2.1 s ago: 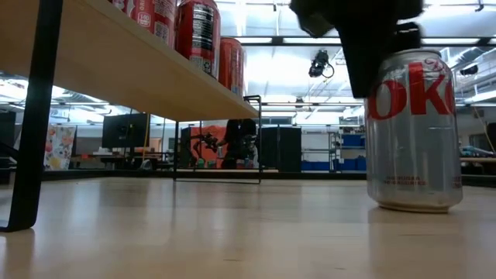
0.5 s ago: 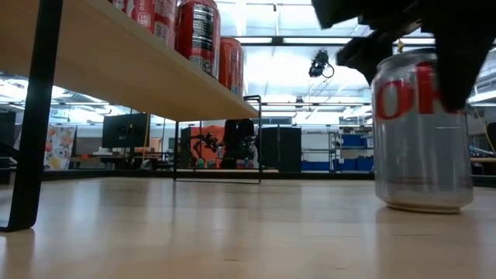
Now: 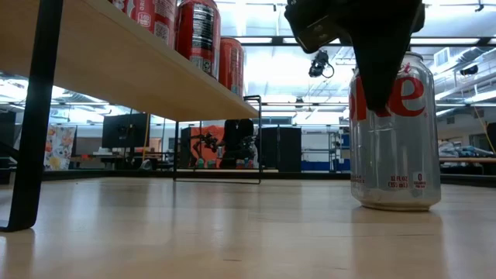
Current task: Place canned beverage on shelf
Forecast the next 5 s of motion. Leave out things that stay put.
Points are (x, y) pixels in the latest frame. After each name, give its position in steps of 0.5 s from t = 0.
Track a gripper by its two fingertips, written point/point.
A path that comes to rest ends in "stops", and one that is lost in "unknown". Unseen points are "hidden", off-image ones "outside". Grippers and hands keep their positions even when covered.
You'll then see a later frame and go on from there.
silver Diet Coke can: (394, 131) (394, 131) (361, 133) (323, 125) (330, 118) (387, 130) (403, 136) stops
black robot gripper: (377, 111)/(403, 115) (405, 115)/(387, 118) (364, 126)/(362, 127) (318, 123)/(332, 124) (324, 118)/(338, 120) (391, 133)/(382, 132) (378, 122)/(373, 122) (380, 98)/(375, 112) (382, 74)/(376, 101) (377, 84)/(375, 104) (367, 100)/(373, 111)

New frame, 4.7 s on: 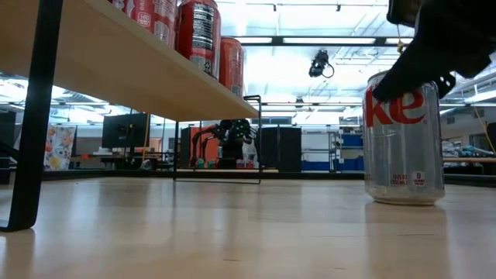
silver Diet Coke can: (403, 136) (402, 137) (334, 136) (236, 19) (182, 0) hidden hidden hidden (117, 0) stops
black robot gripper: (374, 95)/(374, 109) (362, 103)/(372, 112) (287, 98)/(314, 109) outside outside outside outside outside outside outside outside

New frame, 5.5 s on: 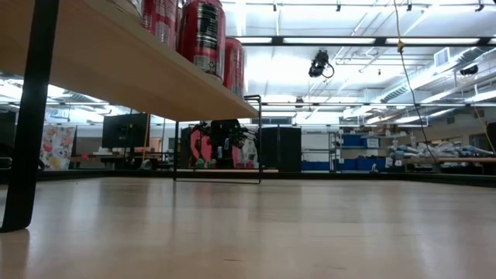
silver Diet Coke can: (119, 0) (117, 0) (108, 0) hidden hidden hidden hidden hidden hidden hidden hidden

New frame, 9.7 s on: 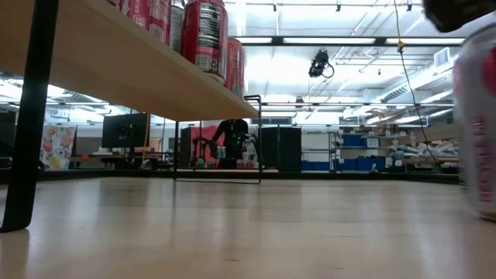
silver Diet Coke can: (494, 124) (450, 127) (405, 129) (405, 129) (408, 129) (410, 128) (393, 127) (341, 126) (279, 123) (250, 120) (250, 120)
black robot gripper: outside outside (325, 53)/(360, 74) (372, 74)/(380, 87) (439, 89)/(428, 97) (477, 95)/(488, 102) (447, 146)/(450, 140) (379, 122)/(387, 134) (306, 78)/(323, 110) (310, 77)/(317, 85) (326, 145)/(324, 144)

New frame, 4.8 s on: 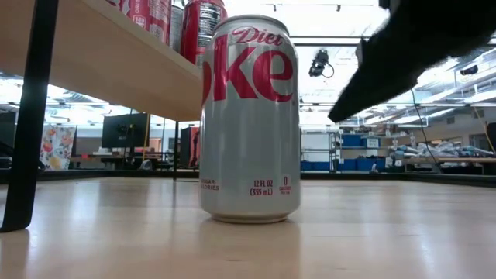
silver Diet Coke can: (250, 120) (250, 120) (250, 120) (250, 120) (250, 120) (250, 120) (250, 120) (250, 120) (250, 120) (228, 123) (215, 125)
black robot gripper: (329, 116)/(333, 120) (320, 188)/(311, 181) (310, 193)/(302, 183) (298, 151)/(293, 148) (279, 110)/(267, 115) (255, 78)/(230, 88) (252, 50)/(213, 66) (247, 12)/(181, 9) (271, 45)/(172, 78) (214, 87)/(169, 109) (180, 98)/(171, 126)

